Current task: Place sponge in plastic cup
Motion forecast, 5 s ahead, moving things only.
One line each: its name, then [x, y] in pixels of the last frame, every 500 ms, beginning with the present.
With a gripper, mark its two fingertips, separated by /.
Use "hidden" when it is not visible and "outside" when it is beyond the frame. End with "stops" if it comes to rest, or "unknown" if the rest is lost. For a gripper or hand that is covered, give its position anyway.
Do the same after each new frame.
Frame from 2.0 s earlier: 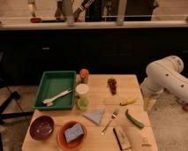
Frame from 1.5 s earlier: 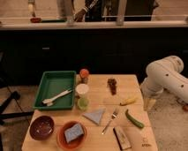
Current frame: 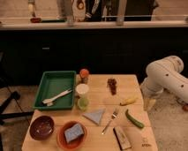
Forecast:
robot's right gripper: [146, 110]/[140, 89] [143, 114]/[137, 92] [130, 121]/[121, 98] [128, 121]/[119, 99] [124, 122]/[116, 100] [109, 126]/[99, 104] [104, 128]/[94, 106] [102, 130]/[94, 108] [91, 135]/[84, 113] [85, 135]/[77, 113] [83, 137]/[74, 115]

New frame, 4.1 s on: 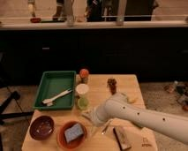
blue sponge: [74, 133] [74, 133] [74, 133] [74, 133] [74, 133] [73, 133] [72, 133] [73, 130] [74, 127] [75, 119] [76, 116]
robot's right gripper: [89, 135]/[82, 112] [85, 135]/[76, 113] [82, 137]/[74, 115] [81, 139]/[72, 118] [81, 141]/[72, 120] [79, 137]/[74, 125] [76, 132]/[76, 130] [77, 129]/[77, 128] [79, 126]/[79, 124] [81, 118]/[81, 116] [81, 114]/[80, 112]

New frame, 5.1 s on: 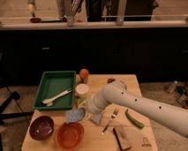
blue sponge: [76, 115] [76, 114] [76, 110] [77, 106] [78, 101] [78, 100] [79, 100] [81, 99] stops
robot's right gripper: [81, 114]/[81, 112] [81, 113]/[81, 111] [81, 108]/[81, 107] [82, 104]/[82, 103] [83, 100]/[83, 99] [83, 99]/[83, 98] [84, 100]/[84, 99] [86, 98]/[86, 97] [86, 98]/[86, 97] [87, 98]/[86, 97] [88, 99]/[87, 98]

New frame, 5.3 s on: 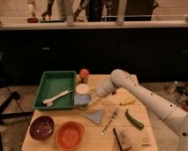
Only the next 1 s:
robot's right gripper: [88, 99]/[87, 98] [89, 104]/[86, 93] [90, 108]/[86, 89]

